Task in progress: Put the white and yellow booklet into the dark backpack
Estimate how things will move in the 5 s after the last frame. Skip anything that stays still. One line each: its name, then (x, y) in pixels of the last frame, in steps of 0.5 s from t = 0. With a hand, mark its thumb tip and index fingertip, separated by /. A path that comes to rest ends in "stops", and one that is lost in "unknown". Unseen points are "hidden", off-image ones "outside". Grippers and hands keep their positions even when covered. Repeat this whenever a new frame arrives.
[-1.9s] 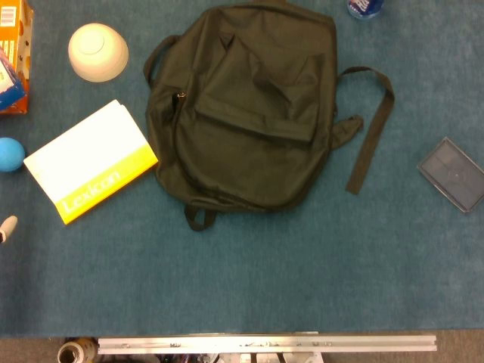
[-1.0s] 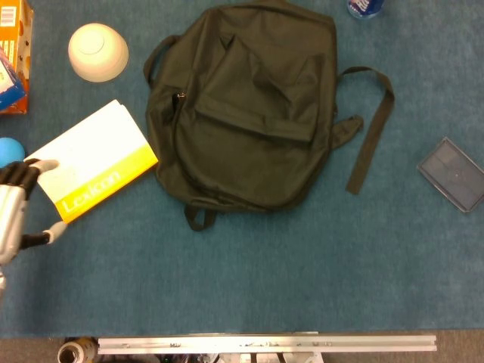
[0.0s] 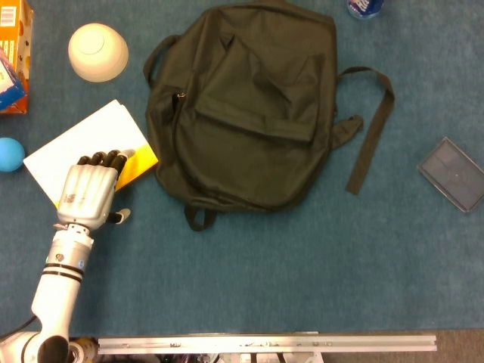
white and yellow booklet: (91, 162) (92, 162) (88, 156) (76, 154) (72, 140) (69, 135) (67, 128) (66, 123) (69, 123) (86, 140) (98, 149)
left robot hand: (128, 211)/(132, 152) (118, 200)/(118, 143) (104, 192)/(100, 142) (81, 188)/(73, 153) (72, 169)/(66, 155) (65, 161)/(59, 154) (64, 154)/(60, 151) (63, 146)/(59, 142) (61, 154)/(57, 150) (77, 174)/(73, 167) (88, 182)/(83, 176)
right robot hand: outside outside outside outside outside outside (480, 177)/(482, 113) (444, 181)/(440, 117) (372, 189)/(355, 132) (307, 210)/(282, 161) (266, 215)/(239, 171)

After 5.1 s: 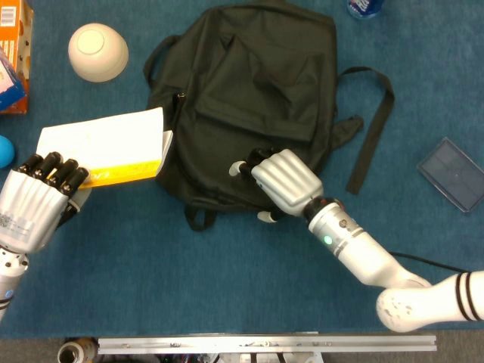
white and yellow booklet: (100, 150) (97, 149) (97, 147) (105, 150) (141, 154) (173, 154) (195, 150) (200, 150) (207, 144) (218, 138) (222, 138)
dark backpack: (244, 110) (244, 110) (244, 110) (244, 109) (242, 107) (239, 106) (235, 104) (231, 102) (230, 101) (230, 101) (219, 104)
left robot hand: (90, 183)/(85, 177) (86, 181)/(82, 175) (87, 180)/(83, 173) (93, 183)/(89, 176) (123, 186)/(121, 180) (156, 184)/(158, 178) (181, 178)/(185, 172) (186, 176)/(191, 170) (201, 170)/(207, 163) (218, 166)/(225, 159) (227, 163)/(234, 157)
right robot hand: (259, 216)/(231, 172) (260, 189)/(240, 149) (252, 162)/(231, 141) (247, 122)/(233, 106) (234, 88)/(222, 73) (222, 81)/(206, 66) (208, 77)/(191, 62) (201, 72)/(185, 56) (205, 66)/(189, 48) (206, 63)/(191, 45) (203, 66)/(186, 48)

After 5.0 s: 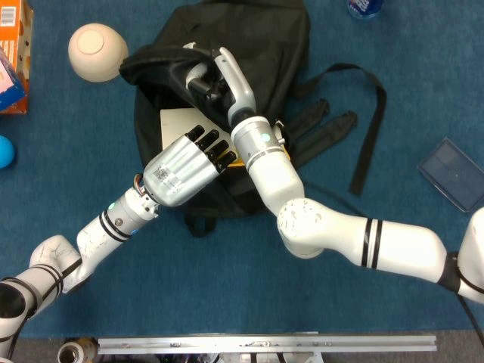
white and yellow booklet: (222, 138) (210, 127) (217, 133) (221, 132) (219, 127) (213, 128) (206, 132) (208, 129) (210, 132) (207, 139) (205, 140)
dark backpack: (219, 104) (212, 108) (210, 112) (211, 110) (209, 110) (209, 112) (207, 114) (212, 116) (215, 118) stops
left robot hand: (227, 163)/(234, 157) (216, 156)/(222, 149) (220, 154)/(227, 147) (222, 151)/(230, 143) (221, 145)/(227, 133) (209, 146)/(215, 124) (191, 150)/(198, 119) (194, 142)/(201, 112) (184, 143)/(189, 110) (156, 155)/(164, 110) (116, 166)/(125, 110)
right robot hand: (203, 66)/(186, 48) (208, 57)/(192, 38) (201, 66)/(184, 47) (198, 70)/(181, 52) (193, 78)/(175, 60) (194, 78)/(176, 61) (199, 77)/(181, 59) (201, 79)/(183, 61) (203, 80)/(185, 63) (206, 85)/(188, 68) (208, 108)/(187, 93)

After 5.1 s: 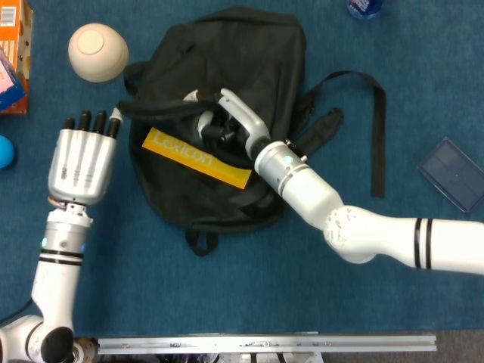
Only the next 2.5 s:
dark backpack: (218, 119) (222, 121) (223, 122) (227, 123) stops
left robot hand: (108, 168)/(117, 110) (92, 171)/(98, 104) (88, 167)/(91, 100) (82, 161)/(84, 93) (76, 162)/(75, 92) (51, 166)/(43, 95)
right robot hand: (208, 113)/(186, 99) (187, 163)/(177, 90) (194, 160)/(183, 83) (204, 163)/(192, 81) (291, 139)/(281, 64) (412, 150)/(408, 99)

